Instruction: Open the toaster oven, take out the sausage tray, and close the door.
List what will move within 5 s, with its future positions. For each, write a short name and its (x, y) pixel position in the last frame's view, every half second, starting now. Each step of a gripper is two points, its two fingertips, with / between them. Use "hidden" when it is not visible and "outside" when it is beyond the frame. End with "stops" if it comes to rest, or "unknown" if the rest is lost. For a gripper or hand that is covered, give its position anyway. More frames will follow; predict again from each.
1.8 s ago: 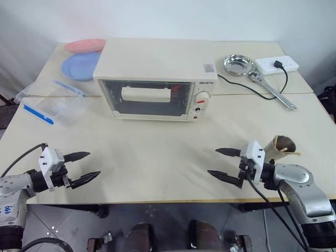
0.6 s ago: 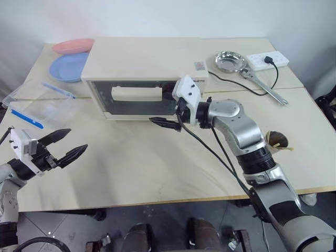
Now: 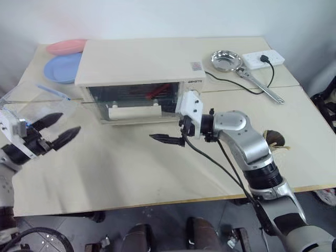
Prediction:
glass toaster oven door: (134, 109) (134, 114) (138, 116) (142, 119) (145, 126) (148, 137) (148, 140) (147, 140) stops
left gripper: (63, 113)/(81, 127) (74, 106)/(76, 109) (90, 108)/(91, 110) (105, 110)/(107, 112) (116, 119)/(117, 121) (124, 134)/(125, 135) (106, 130)/(115, 134) (83, 119)/(101, 125) (65, 110)/(90, 118) (68, 108)/(93, 116) (73, 105)/(98, 114)
right gripper: (153, 108)/(149, 135) (151, 111)/(147, 140) (155, 115)/(149, 143) (159, 119)/(150, 145) (173, 128)/(166, 153) (193, 139)/(192, 165) (175, 119)/(172, 140) (157, 103)/(155, 119) (143, 91)/(141, 101) (147, 94)/(146, 98) (153, 94)/(152, 97)

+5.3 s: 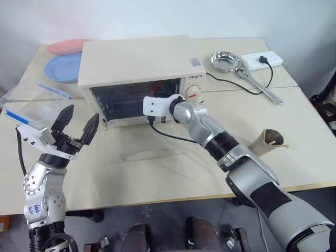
metal baking tray: (137, 87) (138, 91) (140, 96) (144, 110) (149, 120) (146, 125) (144, 131) (144, 137) (144, 140) (144, 149) (120, 150)
red sausage: (157, 86) (158, 89) (161, 94) (166, 106) (171, 115) (169, 117) (167, 119) (167, 123) (169, 127) (167, 135) (142, 129)
cream toaster oven: (142, 78) (142, 78) (143, 78) (146, 78) (149, 78) (148, 78) (147, 78) (147, 78) (147, 78) (147, 78) (151, 78)
left gripper: (74, 104)/(98, 113) (81, 101)/(103, 110) (86, 96)/(107, 106) (89, 96)/(110, 107) (92, 96)/(112, 108) (103, 112)/(114, 121) (113, 129)/(117, 134) (122, 142)/(121, 145) (122, 145)/(121, 148) (124, 155)/(123, 158) (103, 162)/(103, 165)
right gripper: (152, 93)/(151, 96) (154, 98)/(153, 101) (157, 105)/(156, 108) (163, 118)/(162, 121) (168, 128)/(167, 130) (168, 131)/(168, 133) (169, 134)/(168, 136) (169, 138)/(169, 141) (171, 140)/(170, 147) (170, 132)/(171, 161) (189, 145)/(192, 175)

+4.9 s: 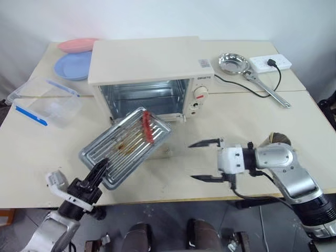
glass toaster oven door: (151, 140) (151, 140) (151, 140) (150, 140) (150, 140) (146, 142) (145, 142) (141, 136) (136, 102) stops
metal baking tray: (125, 147) (96, 163) (68, 171) (46, 175) (47, 176) (48, 178) (47, 180) (43, 183) (57, 182) (95, 173) (135, 160)
red sausage: (147, 128) (120, 137) (90, 142) (65, 143) (66, 145) (69, 148) (68, 148) (63, 152) (82, 152) (125, 151) (163, 152)
cream toaster oven: (151, 78) (151, 78) (152, 79) (150, 80) (150, 80) (143, 79) (141, 79) (139, 78) stops
left gripper: (108, 158)/(109, 161) (81, 180)/(81, 183) (56, 193)/(57, 195) (37, 201)/(38, 204) (38, 202)/(39, 204) (41, 203)/(42, 205) (41, 204)/(42, 206) (35, 208)/(36, 211) (46, 204)/(47, 206) (77, 186)/(77, 190) (112, 165)/(111, 168)
right gripper: (188, 146)/(191, 176) (193, 141)/(196, 168) (189, 144)/(191, 161) (185, 149)/(186, 154) (190, 153)/(190, 154) (190, 165)/(190, 167) (183, 155)/(183, 157) (177, 143)/(177, 145) (168, 115)/(169, 117) (172, 124)/(172, 129) (186, 120)/(191, 148)

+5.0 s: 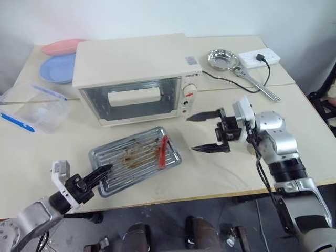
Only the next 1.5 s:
metal baking tray: (135, 160) (162, 150) (163, 154) (159, 156)
red sausage: (163, 152) (187, 152) (187, 156) (183, 156)
left gripper: (112, 165)/(111, 168) (140, 148)/(139, 150) (143, 150)/(141, 153) (111, 157)/(109, 160)
right gripper: (186, 120)/(191, 148) (205, 125)/(207, 153) (207, 125)/(208, 153) (206, 133)/(206, 157)

